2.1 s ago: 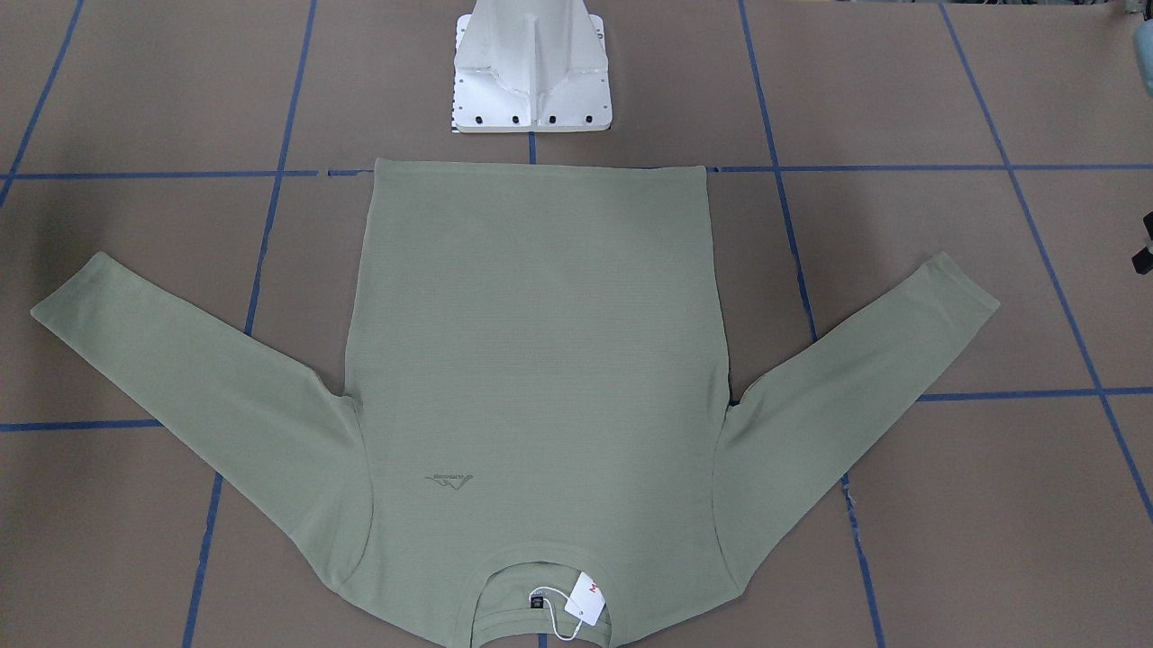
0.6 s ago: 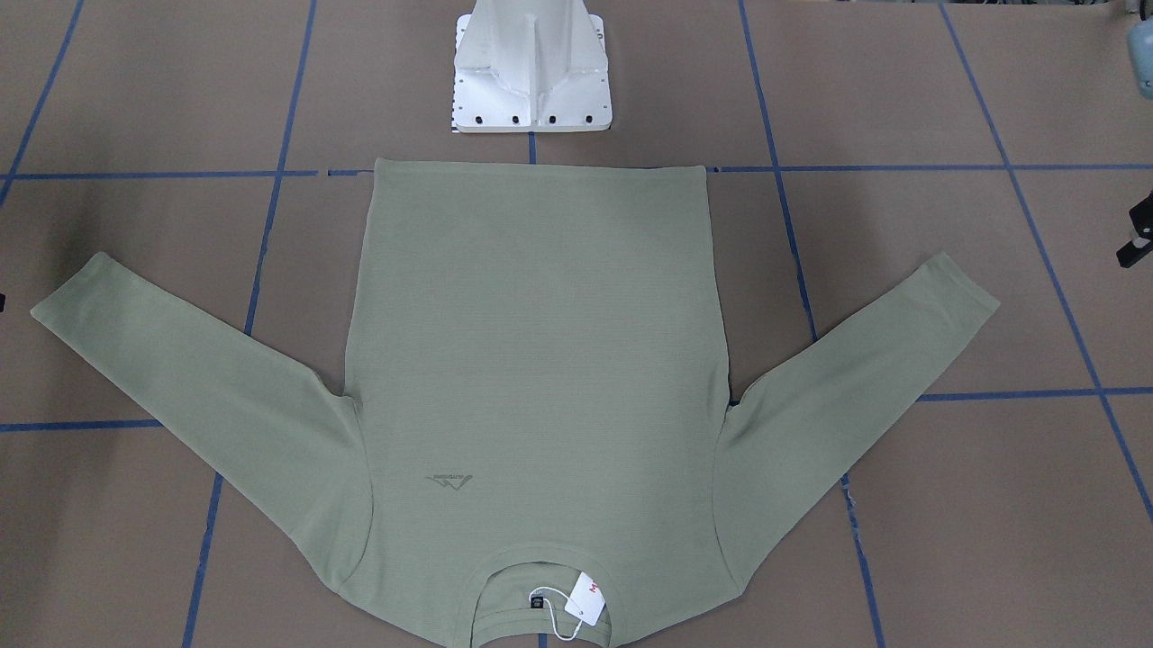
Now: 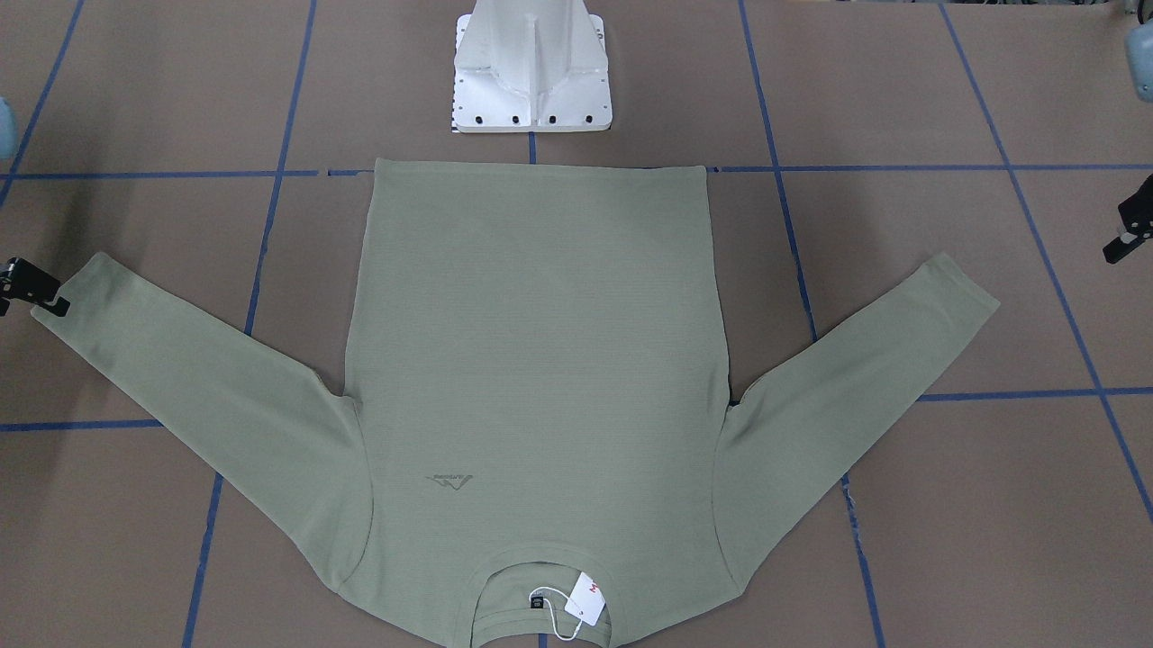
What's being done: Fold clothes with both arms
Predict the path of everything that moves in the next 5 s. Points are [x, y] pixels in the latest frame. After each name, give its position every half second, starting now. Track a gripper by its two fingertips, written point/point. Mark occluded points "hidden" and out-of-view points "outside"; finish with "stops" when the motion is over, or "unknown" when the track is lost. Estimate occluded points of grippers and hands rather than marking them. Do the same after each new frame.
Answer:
robot's right gripper: [64, 310]/[7, 310] [59, 310]/[12, 305] [62, 308]/[21, 303] [62, 309]/[29, 305] [48, 308]/[47, 308] [51, 309]/[46, 309] [61, 309]/[26, 305] [60, 311]/[26, 307] [51, 311]/[43, 310] [52, 307]/[51, 307] [111, 306]/[110, 306]

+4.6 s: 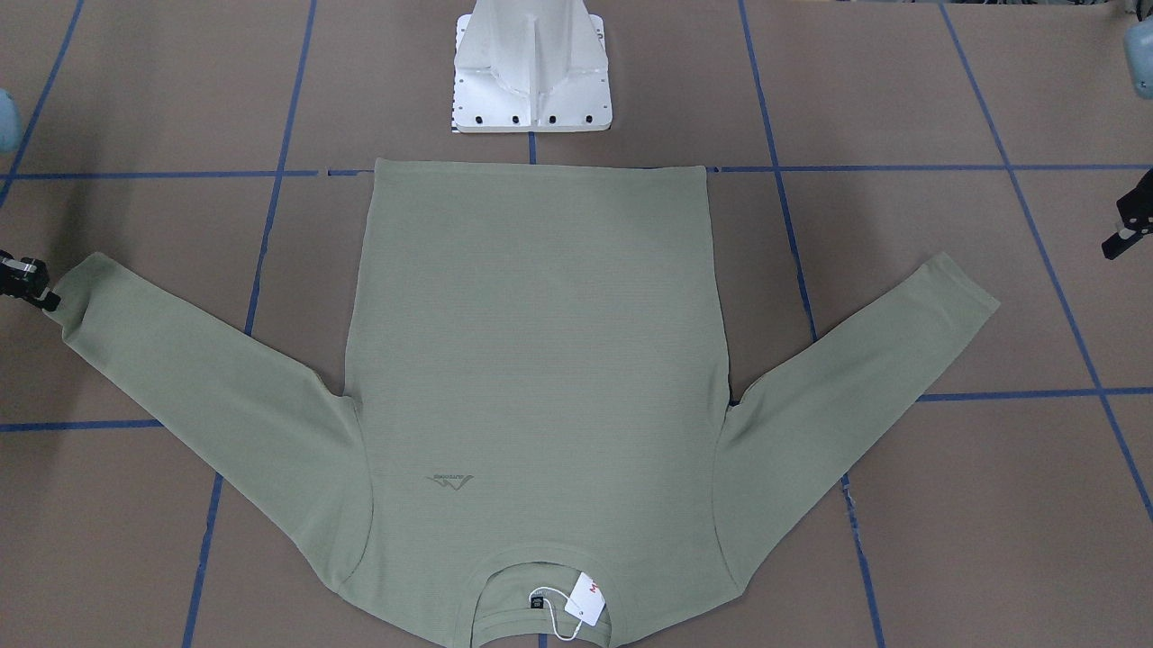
green long-sleeve shirt: [526, 405] [542, 407] [557, 409] [567, 409] [576, 409] stops
robot's left gripper: outside/[1108, 255] outside/[1108, 254] outside/[1107, 253] outside/[1107, 253] outside/[1107, 256] outside/[1107, 255] outside/[1095, 261] [1095, 328]/[1033, 313] [1054, 326]/[1003, 318] [1037, 323]/[993, 314] [1018, 318]/[979, 309]
robot's right gripper: [54, 306]/[53, 306] [130, 307]/[128, 307] [353, 317]/[352, 317] [587, 366]/[585, 366] [704, 374]/[702, 374] [726, 397]/[716, 395] [777, 398]/[707, 390] [737, 377]/[661, 369] [633, 364]/[562, 355] [601, 359]/[532, 350] [466, 348]/[402, 339]

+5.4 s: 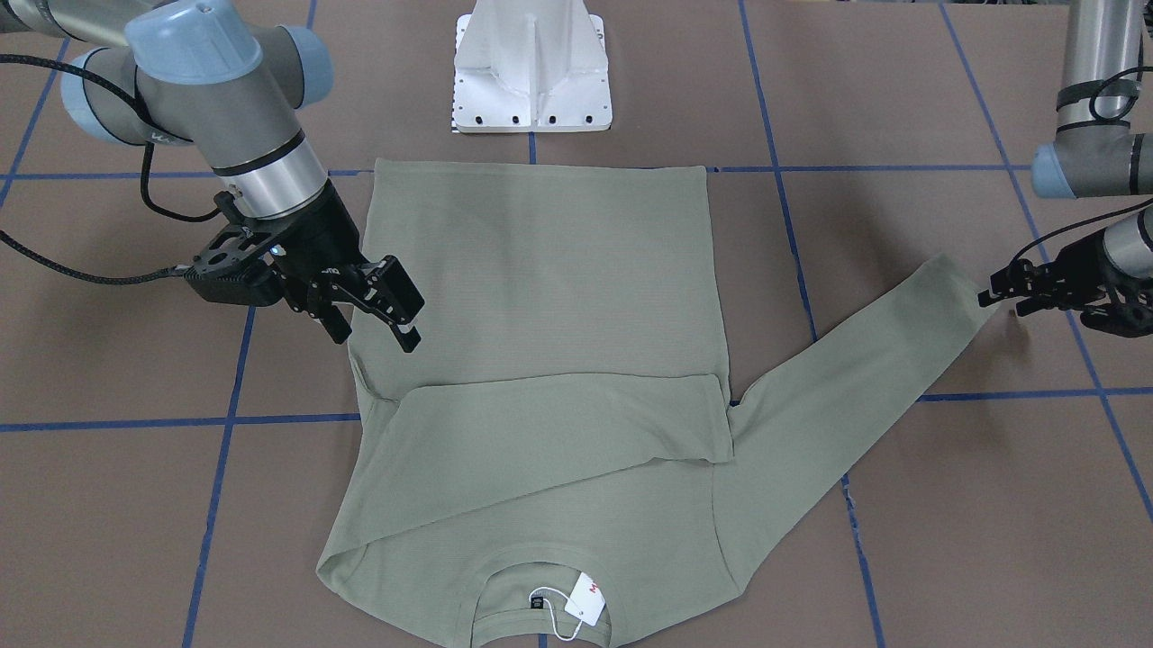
green long-sleeve shirt: [580, 409] [580, 409] [579, 409] [577, 409] [565, 409] [552, 410] [544, 410] stops
robot's left gripper: [1016, 312]/[980, 303] [1006, 309]/[974, 300] [985, 303]/[975, 299] [951, 260]/[950, 260] [870, 259]/[869, 259] [648, 308]/[647, 308] [440, 383]/[439, 383] [374, 410]/[373, 411] [360, 404]/[323, 405] [423, 336]/[367, 330] [587, 285]/[541, 269]
robot's right gripper: [412, 349]/[349, 341] [406, 350]/[342, 342] [404, 350]/[341, 342] [379, 359]/[316, 349] [231, 379]/[164, 370] [101, 385]/[32, 374] [39, 377]/outside [30, 370]/outside [30, 363]/outside [106, 340]/[43, 329] [314, 285]/[260, 272]

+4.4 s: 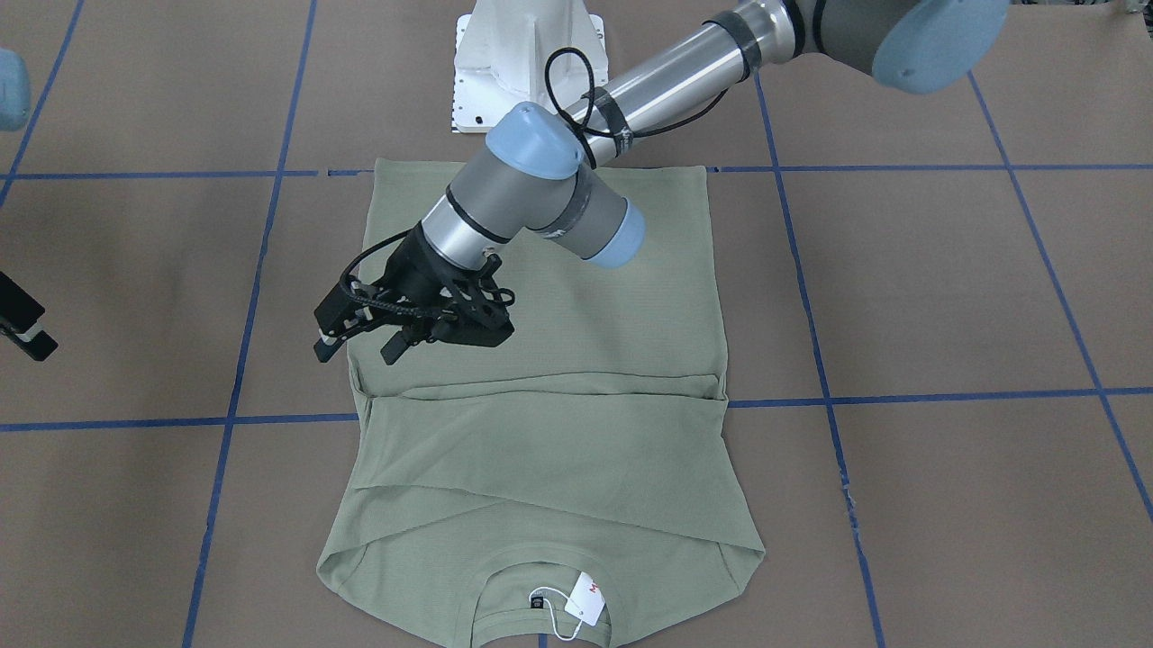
robot's left gripper: [404, 345]/[346, 339] [567, 292]/[520, 277] [641, 255]/[598, 234] [646, 252]/[603, 230] [646, 253]/[603, 231] [646, 252]/[603, 231] [648, 253]/[605, 232] [682, 248]/[643, 240] [709, 206]/[670, 206] [714, 183]/[678, 187] [718, 178]/[685, 183]
robot's right gripper: [79, 346]/[14, 336] [289, 295]/[233, 282] [398, 228]/[353, 216] [410, 186]/[372, 169] [409, 175]/[375, 159] [395, 176]/[373, 165] [387, 163]/[386, 163] [391, 151]/[389, 151] stops

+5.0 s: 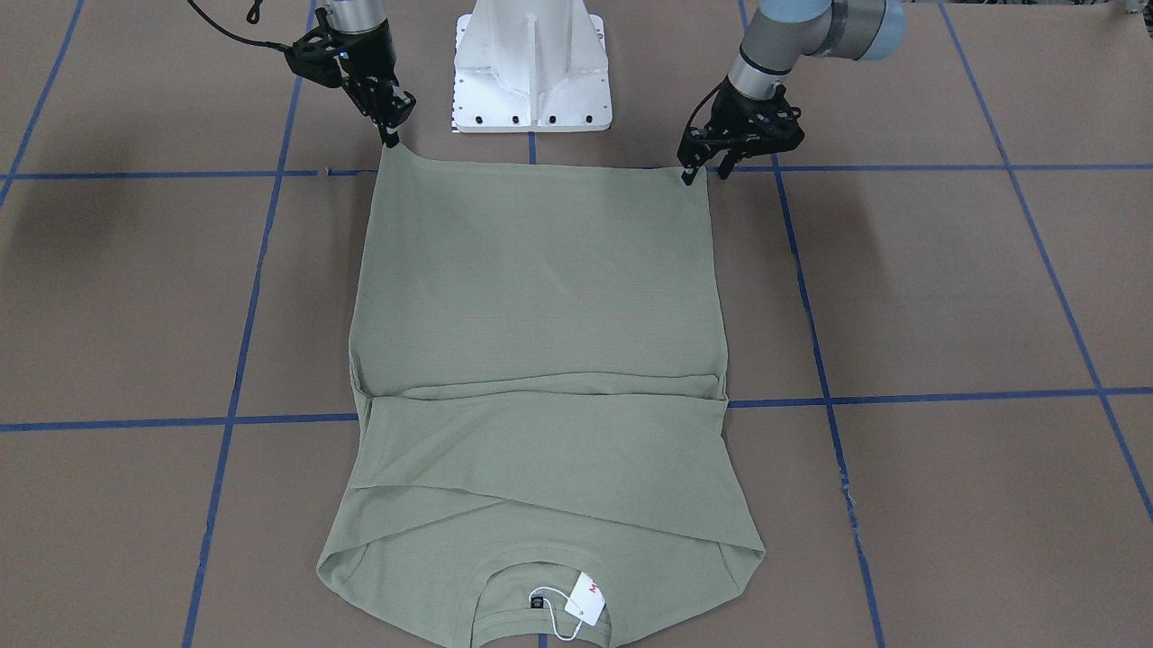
green long-sleeve shirt: [541, 409] [541, 409] [541, 409] [537, 397] [533, 385] [535, 397] [536, 410] [537, 426] [537, 446] stops
robot's left gripper: [719, 178]/[685, 184] [712, 177]/[687, 181] [695, 175]/[694, 175] [681, 153]/[679, 153] [672, 95]/[671, 95] [671, 93]/[670, 93] [690, 195]/[688, 195] [716, 315]/[715, 315] [745, 409]/[744, 409] [756, 462]/[755, 463] [758, 475]/[757, 475]
robot's right gripper: [393, 147]/[392, 147] [394, 148]/[393, 147] [394, 147]/[393, 147] [386, 127]/[384, 127] [371, 102]/[370, 102] [377, 136]/[376, 136] [368, 243]/[367, 243] [345, 391]/[344, 390] [343, 485]/[341, 484] [338, 519]/[336, 517] [330, 535]/[329, 534]

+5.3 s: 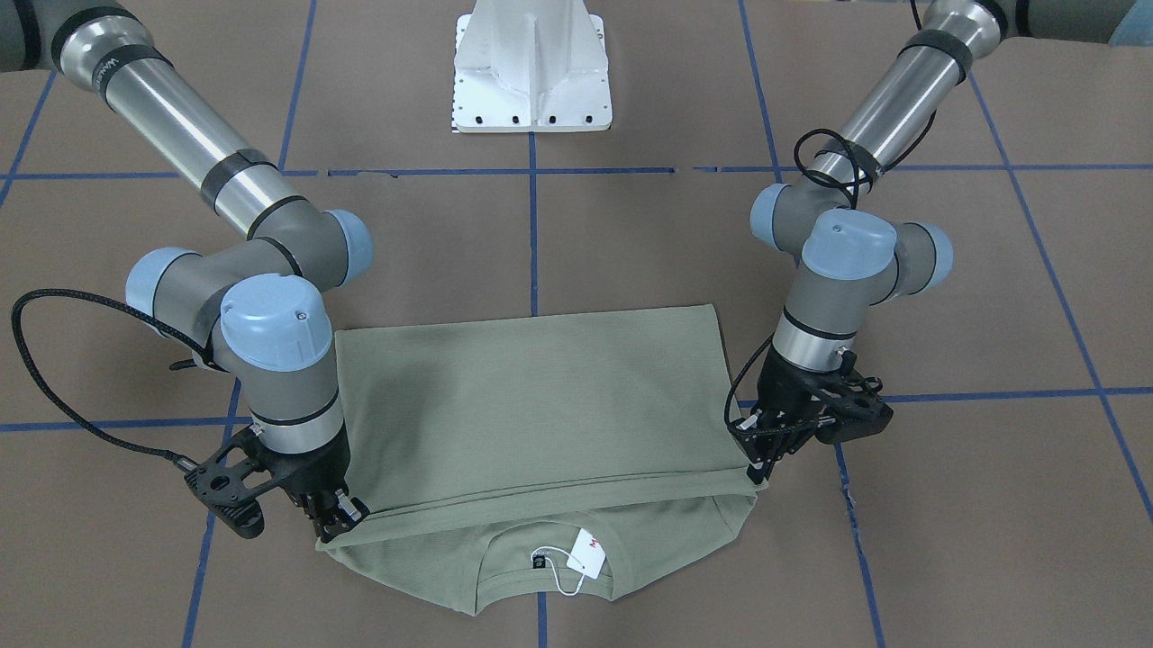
green long-sleeve shirt: [537, 452] [537, 452] [537, 452] [537, 452] [537, 452] [537, 452] [520, 421] [483, 356] [447, 290] [436, 271] [436, 272]
robot's left gripper: [756, 479]/[754, 480] [771, 483]/[751, 487] [780, 472]/[738, 477] [777, 459]/[734, 462] [776, 456]/[734, 459] [776, 456]/[734, 458] [779, 455]/[736, 457] [775, 440]/[732, 440] [731, 367]/[694, 363] [682, 319]/[646, 315] [684, 294]/[649, 293]
robot's right gripper: [328, 537]/[326, 535] [337, 549]/[310, 528] [340, 472]/[293, 441] [346, 387]/[310, 358] [358, 368]/[325, 341] [362, 355]/[342, 337] [338, 336]/[338, 335] [336, 240]/[335, 240] [366, 104]/[365, 104] [387, 56]/[366, 46] [385, 77]/[348, 57]

